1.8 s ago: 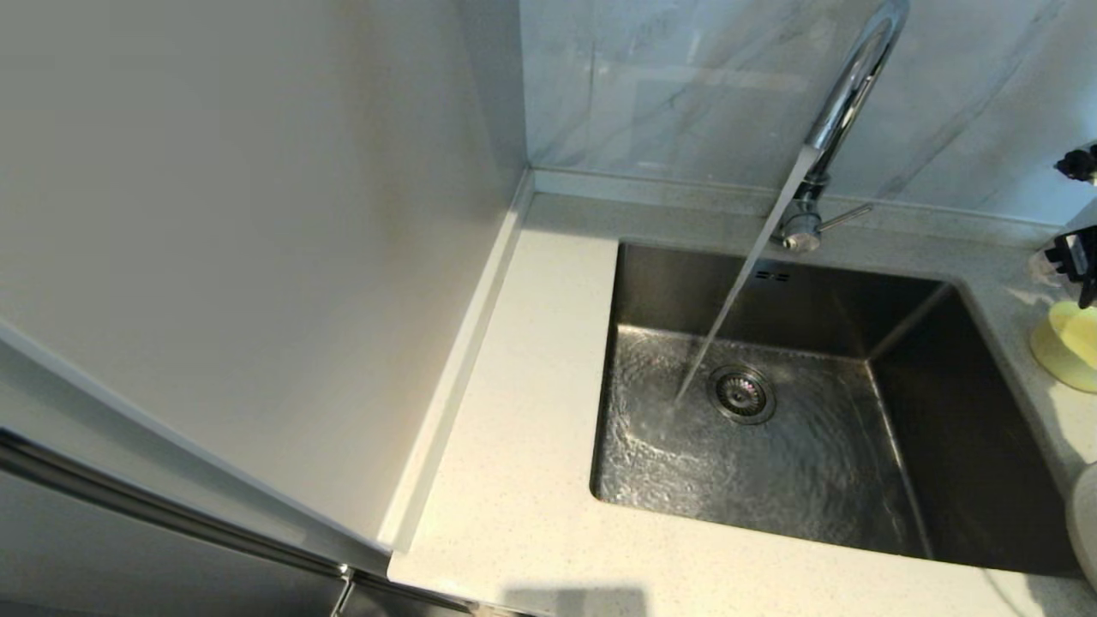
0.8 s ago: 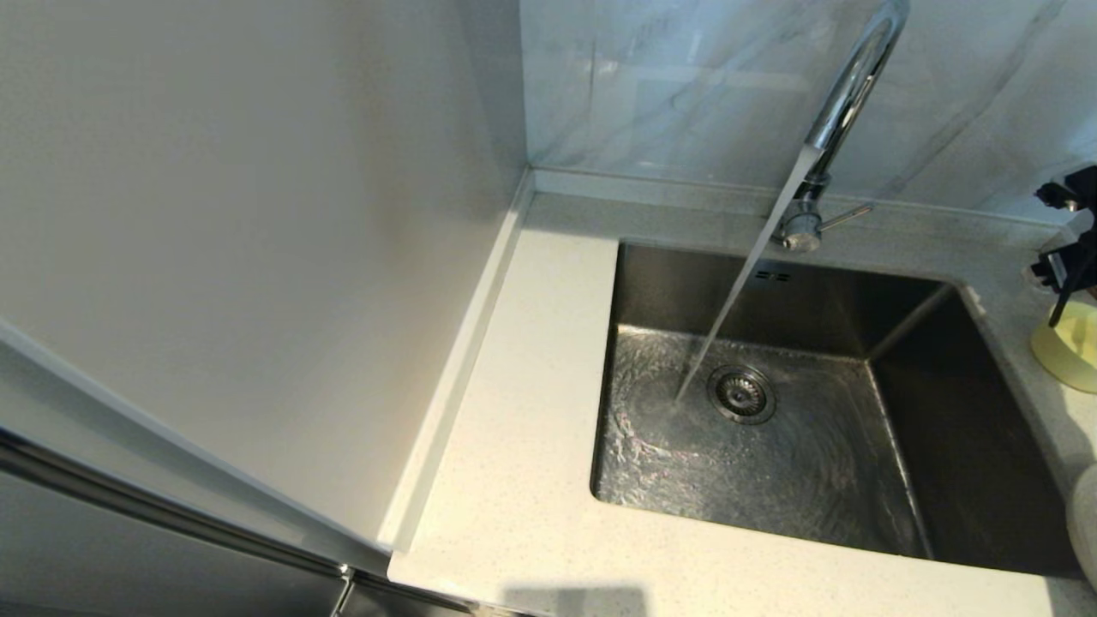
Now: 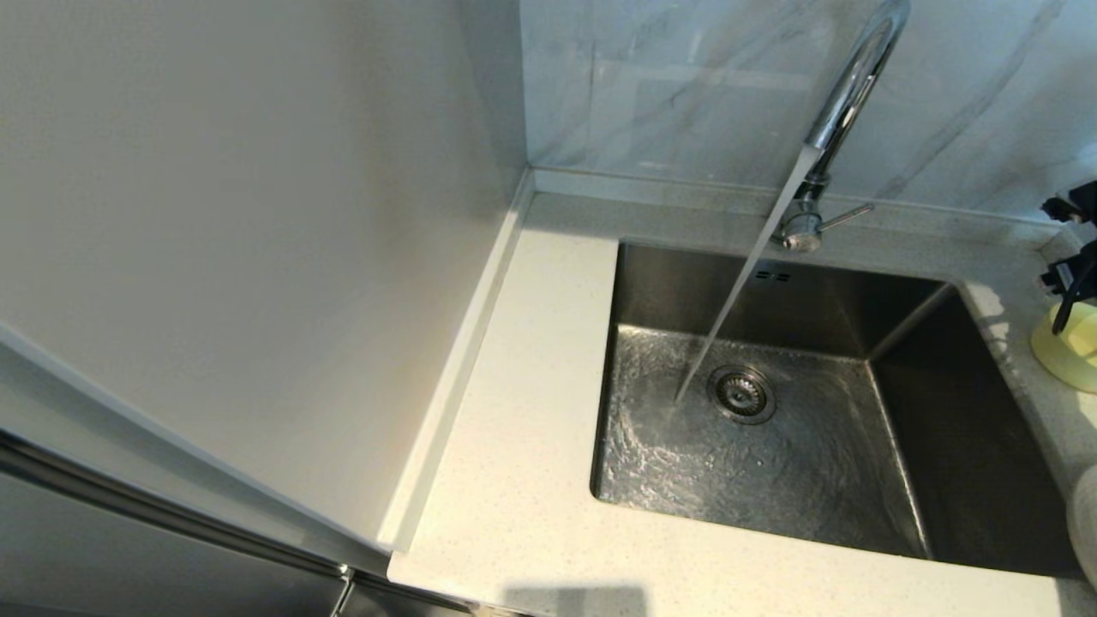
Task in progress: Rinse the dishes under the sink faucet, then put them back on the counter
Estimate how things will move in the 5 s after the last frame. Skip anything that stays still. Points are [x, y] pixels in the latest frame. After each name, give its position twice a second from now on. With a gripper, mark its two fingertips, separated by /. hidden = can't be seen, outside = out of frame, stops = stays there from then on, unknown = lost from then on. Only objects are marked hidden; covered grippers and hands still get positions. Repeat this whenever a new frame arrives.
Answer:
robot's right gripper: [1039, 285]/outside [1072, 275]/outside [1085, 265]/[1087, 264] [1059, 254]/[1088, 244] [1038, 286]/outside [1029, 272]/outside [1024, 267]/outside [1020, 262]/outside [1031, 261]/outside [1036, 263]/outside [1067, 245]/[1080, 238]

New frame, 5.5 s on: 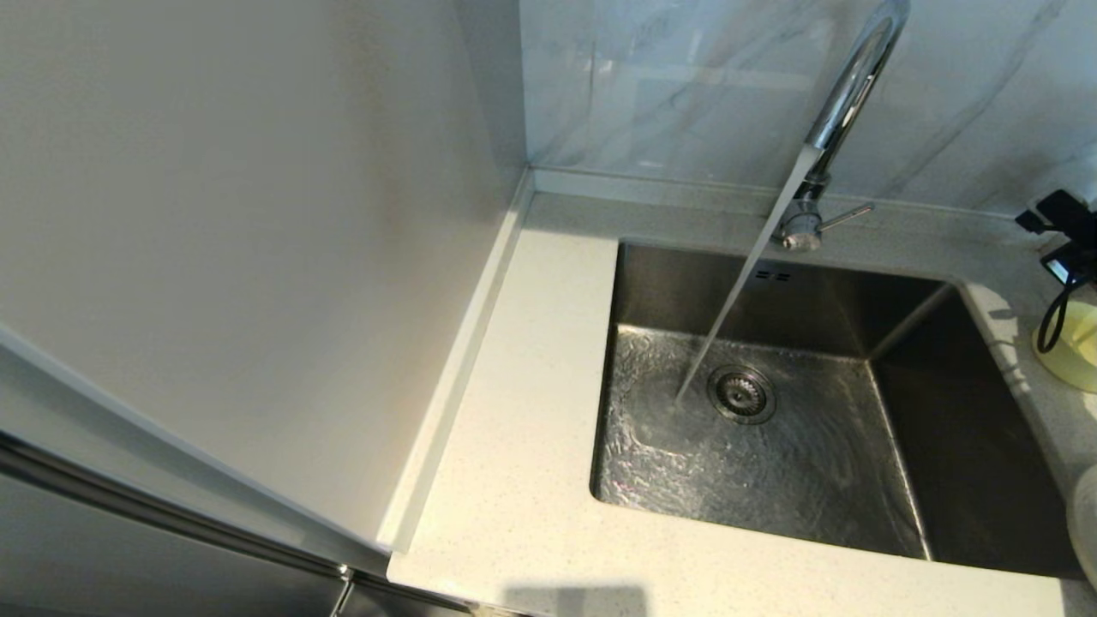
robot's right gripper: [1076, 236]/[1078, 235] [1078, 211]/[1080, 210] outside outside outside outside outside outside outside outside outside

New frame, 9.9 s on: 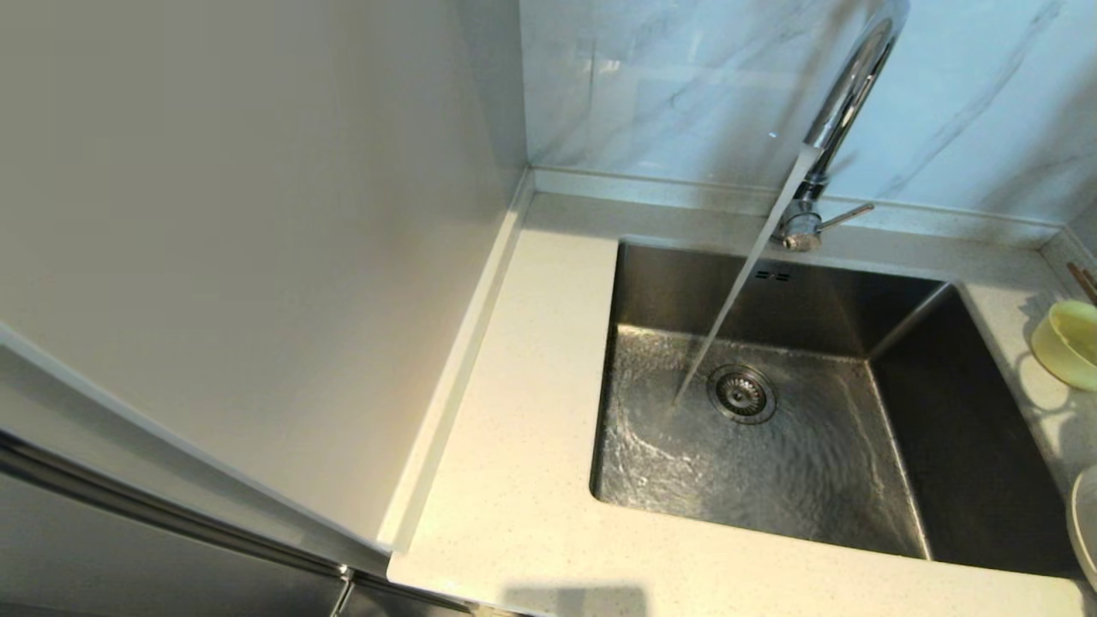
robot's right gripper: outside outside outside outside outside outside [1081, 350]/outside [1066, 333]/outside [1057, 337]/outside [1051, 343]/outside [1051, 345]/outside

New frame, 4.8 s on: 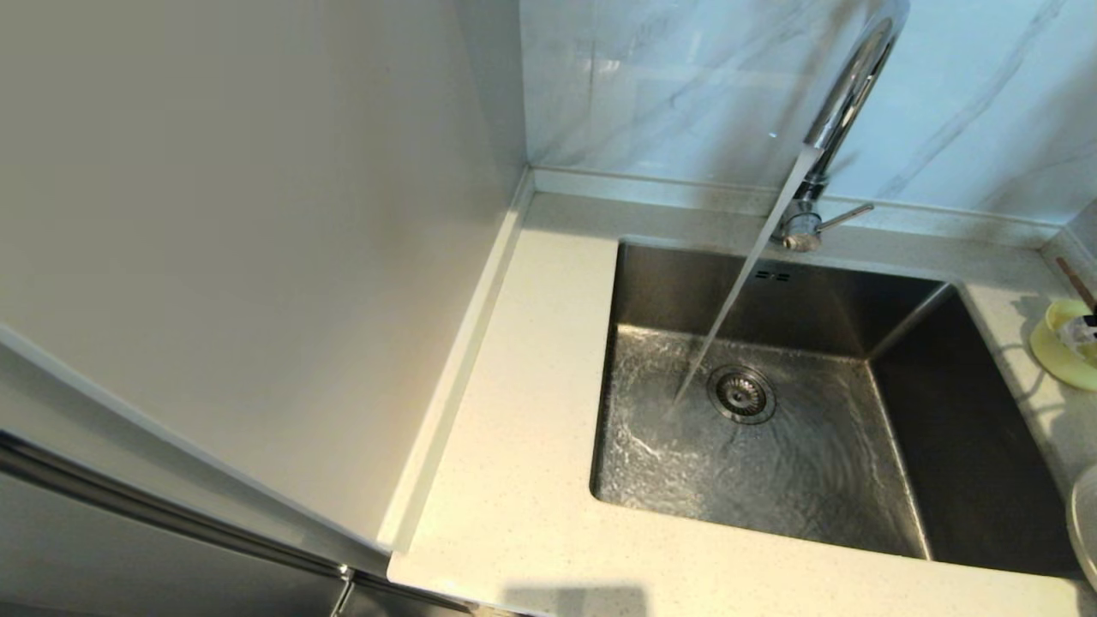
wooden chopsticks: [1082, 288] [1079, 290] [1074, 292] [1072, 281] [1068, 266] [1065, 251] [1044, 272] [997, 348] [947, 410] [882, 382] [847, 334]
robot's right gripper: [1050, 345]/outside [1067, 345]/outside [1083, 348]/[1092, 347] [1092, 318]/outside outside outside outside [1017, 390]/[1025, 383] [913, 400]/[918, 391] [840, 368]/[846, 362] [819, 317]/[827, 314]

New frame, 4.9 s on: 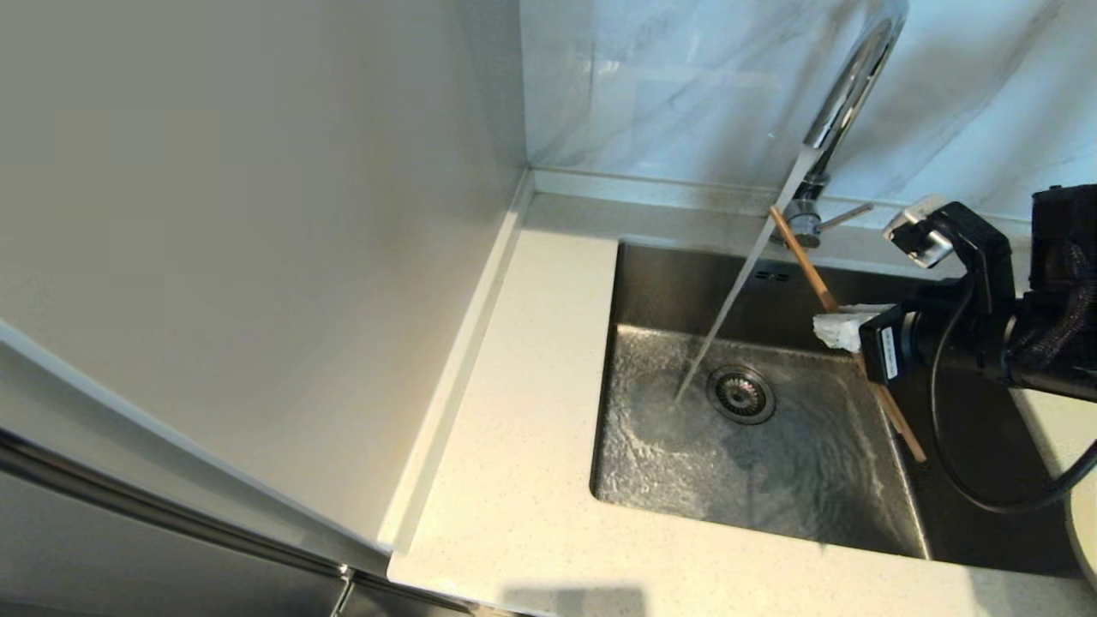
wooden chopsticks: [848, 334] [843, 331] [843, 329] [818, 305] [809, 278] [907, 229] [1006, 180] [1085, 141] hidden hidden hidden
robot's right gripper: [821, 319]/[829, 315] [815, 317]/[823, 313] [821, 313]/[828, 310] [828, 319]/[835, 315] [771, 287]/[776, 279] [849, 203]/[857, 199] [936, 325]/[945, 323] outside outside outside outside

